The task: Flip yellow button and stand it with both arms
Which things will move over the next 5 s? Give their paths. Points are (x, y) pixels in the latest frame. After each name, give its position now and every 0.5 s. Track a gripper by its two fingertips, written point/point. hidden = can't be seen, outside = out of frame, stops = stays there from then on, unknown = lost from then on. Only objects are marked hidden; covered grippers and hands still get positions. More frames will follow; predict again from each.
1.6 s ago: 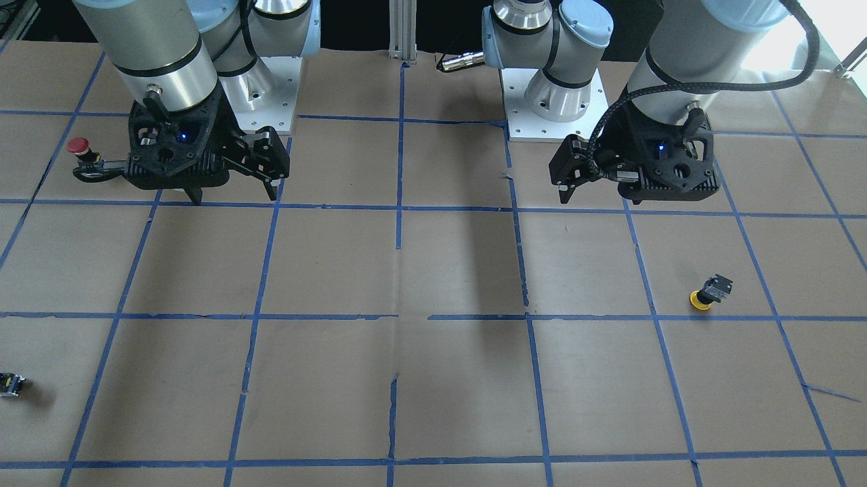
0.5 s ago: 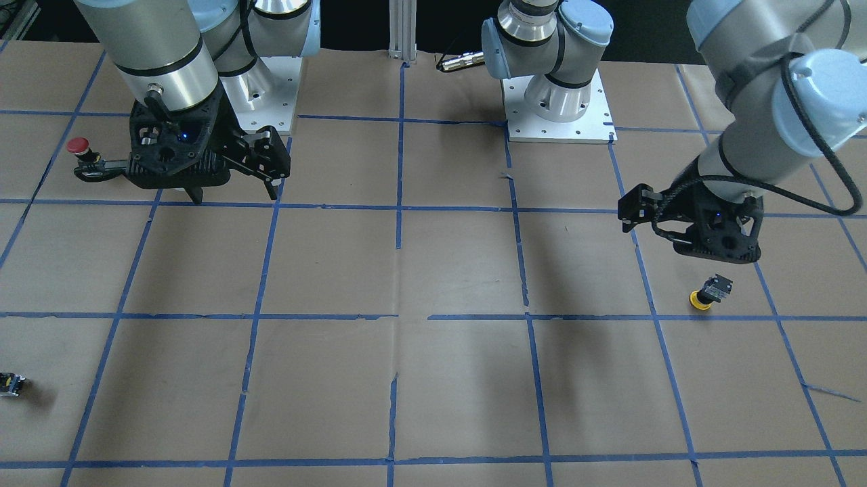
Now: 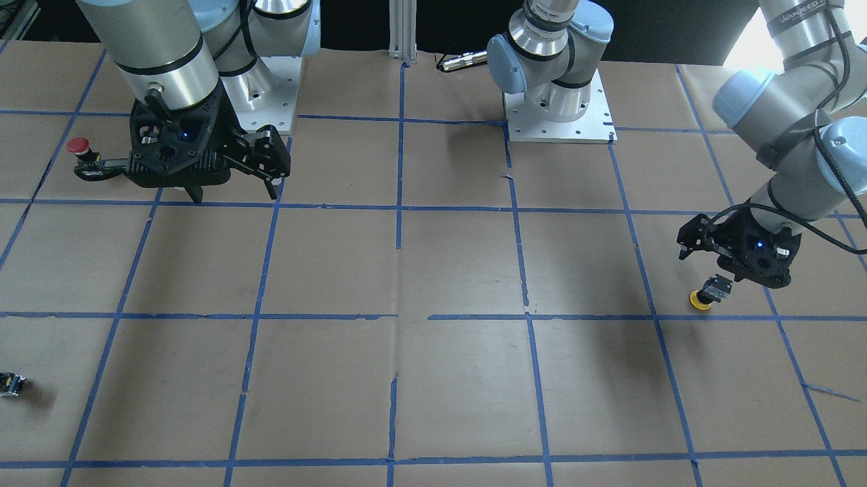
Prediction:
yellow push button: (710, 292) (710, 292) (710, 292) (710, 292) (713, 293) (715, 294) (710, 292) (674, 278) (599, 244) (524, 210) (473, 175)
robot's left gripper: (732, 275)/(682, 256) (740, 293)/(695, 267) (738, 298)/(694, 269) (738, 301)/(695, 273) (739, 304)/(697, 277) (729, 300)/(702, 283) (733, 298)/(712, 286) (690, 282)/(671, 267) (604, 242)/(586, 226) (523, 208)/(509, 190) (471, 172)/(462, 151)
robot's right gripper: (272, 194)/(203, 198) (272, 194)/(203, 198) (272, 194)/(203, 198) (272, 194)/(203, 198) (272, 194)/(203, 198) (272, 194)/(203, 198) (272, 194)/(203, 198) (270, 193)/(202, 196) (270, 192)/(201, 196) (261, 202)/(196, 204) (302, 186)/(265, 189)

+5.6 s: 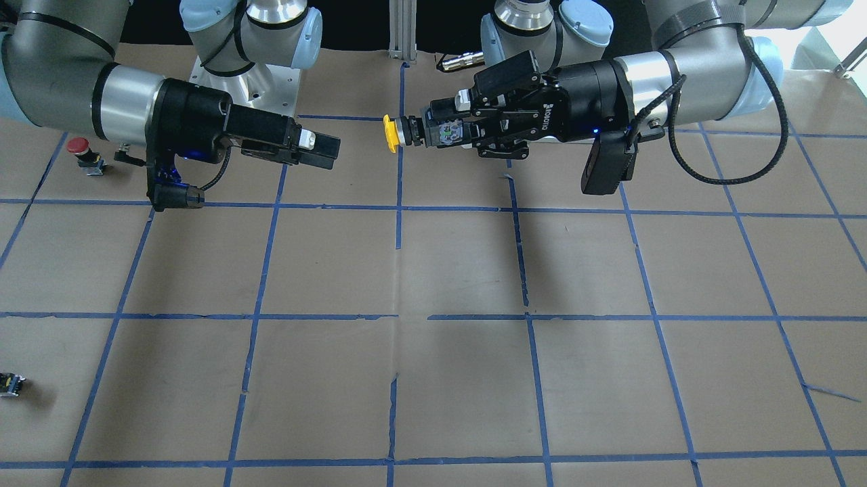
yellow push button: (425, 131) (423, 125) (423, 124) (423, 126) (424, 128) (424, 129) (424, 129) (417, 138) (399, 162) (365, 189) (304, 212)
robot's left gripper: (432, 138)/(428, 115) (428, 129)/(426, 106) (428, 129)/(425, 106) (428, 133)/(426, 111) (428, 134)/(425, 112) (428, 137)/(426, 115) (429, 137)/(427, 111) (443, 144)/(440, 101) (483, 168)/(472, 133) (541, 201)/(516, 181) (609, 232)/(564, 224)
robot's right gripper: (340, 149)/(335, 159) (379, 99)/(375, 123) (392, 85)/(387, 112) (392, 100)/(387, 127) (393, 110)/(388, 135) (397, 117)/(393, 134) (398, 119)/(395, 133) (396, 121)/(393, 135) (381, 142)/(373, 158) (364, 175)/(348, 193) (306, 201)/(288, 220)

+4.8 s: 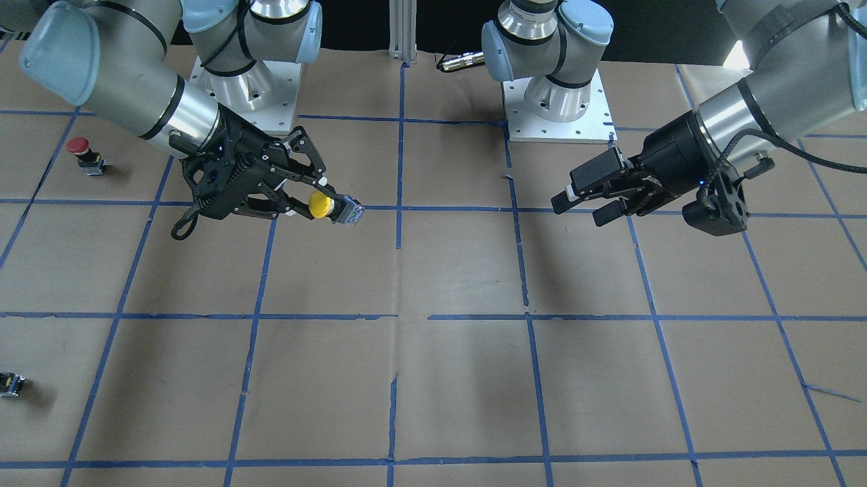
yellow push button: (336, 208) (258, 218) (185, 223) (121, 218) (101, 226) (80, 235) (60, 243) stops
robot's left gripper: (589, 220)/(552, 208) (608, 251)/(553, 243) (589, 255)/(529, 245) (621, 237)/(558, 231) (614, 218)/(553, 214) (619, 215)/(557, 212) stops
robot's right gripper: (335, 194)/(316, 211) (268, 206)/(254, 226) (181, 210)/(175, 232) (115, 206)/(121, 225) (60, 224)/(76, 235) (40, 223)/(57, 232) (45, 233)/(61, 241) (16, 228)/(51, 247) outside/(30, 246) (31, 188)/(62, 225) (96, 164)/(112, 211)

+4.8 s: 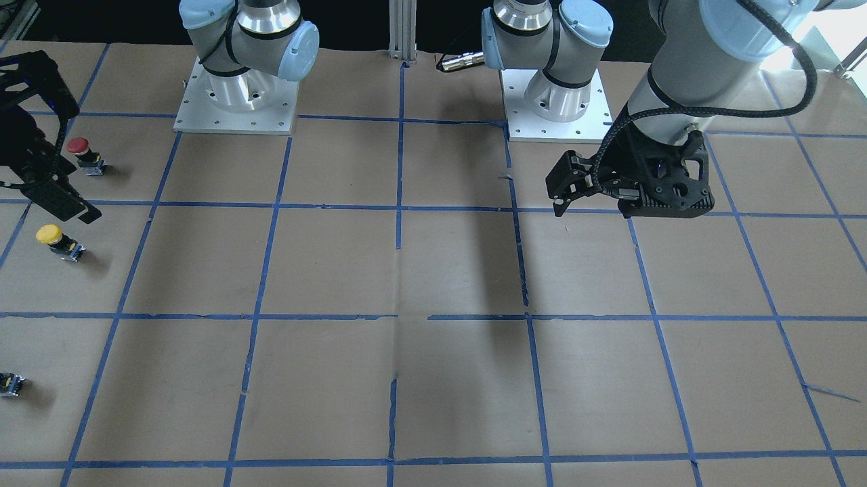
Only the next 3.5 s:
robot's right gripper: (69, 174)/(91, 216) (133, 152)/(131, 207) (192, 143)/(147, 199) (234, 122)/(166, 157) (229, 132)/(152, 143) (233, 158)/(157, 160) (240, 165)/(164, 165) (239, 166)/(163, 166)

